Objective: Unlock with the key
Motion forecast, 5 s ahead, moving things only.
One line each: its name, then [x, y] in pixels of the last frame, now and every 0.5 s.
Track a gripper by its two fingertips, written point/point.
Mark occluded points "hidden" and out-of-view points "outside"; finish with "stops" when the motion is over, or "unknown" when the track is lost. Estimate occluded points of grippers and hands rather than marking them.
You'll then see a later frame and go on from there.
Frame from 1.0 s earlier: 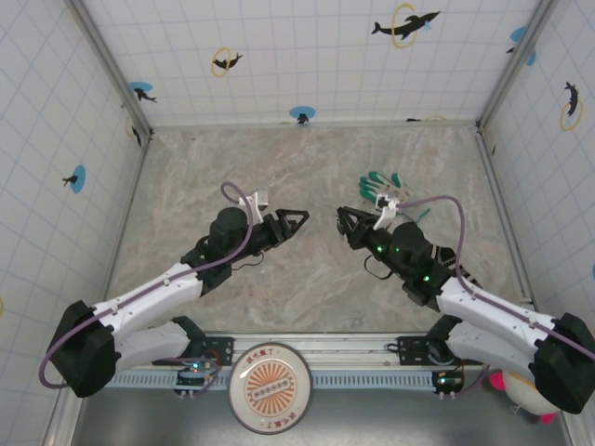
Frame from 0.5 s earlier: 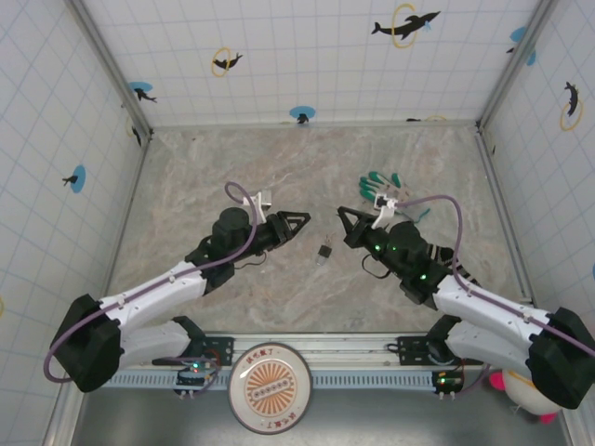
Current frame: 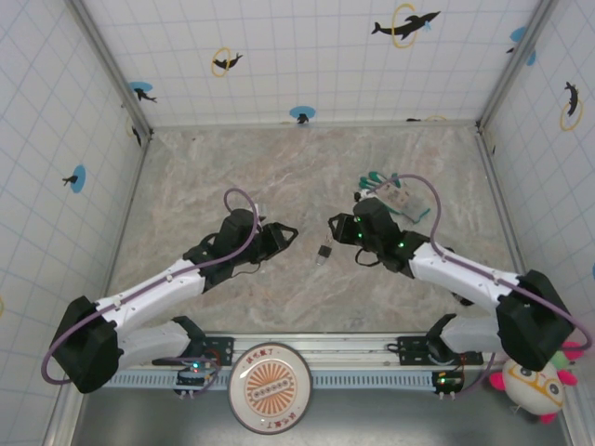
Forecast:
small black padlock with key: [324, 253] [324, 253] [324, 253] [324, 253] [324, 253] [324, 253] hidden [323, 205] [320, 199] [313, 199] [310, 200]
robot's left gripper: [286, 239]/[296, 232] [276, 248]/[288, 241] [274, 252]/[286, 245] [274, 253]/[286, 245] [274, 254]/[285, 246] [273, 255]/[285, 248] [274, 252]/[285, 245] [281, 236]/[293, 232] [300, 223]/[307, 217] [302, 212]/[302, 209] [296, 211]/[296, 210]
robot's right gripper: [331, 221]/[344, 223] [319, 238]/[335, 241] [317, 246]/[332, 249] [318, 246]/[329, 248] [317, 247]/[329, 248] [318, 253]/[327, 252] [318, 245]/[328, 245] [322, 203]/[331, 206] [319, 197]/[325, 198] [309, 198]/[313, 198] [310, 204]/[316, 205]

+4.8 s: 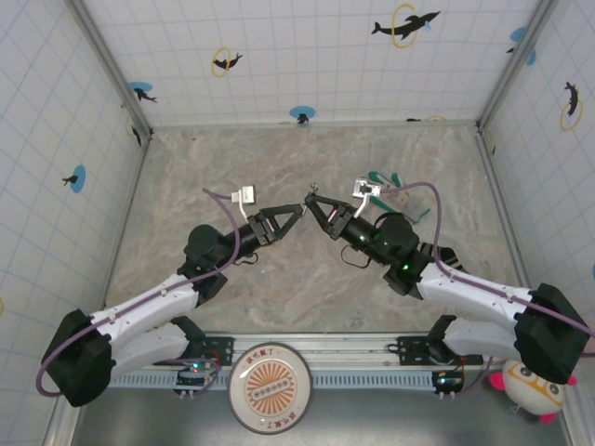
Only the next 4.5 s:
small black padlock with key: [310, 200] hidden hidden hidden [325, 238] stops
robot's left gripper: [302, 211]/[301, 208] [285, 213]/[289, 209] [266, 227]/[276, 219] [265, 228]/[275, 219] [265, 229]/[276, 220] [254, 228]/[274, 212] [223, 218]/[251, 203] [153, 217]/[184, 201] [164, 212]/[195, 202] [168, 207]/[200, 199]
robot's right gripper: [308, 198]/[312, 198] [310, 204]/[318, 206] [310, 227]/[320, 227] [317, 234]/[327, 233] [320, 235]/[333, 234] [331, 218]/[364, 219] [373, 205]/[408, 210] [441, 213]/[476, 229] [444, 215]/[479, 231] [433, 195]/[466, 207]

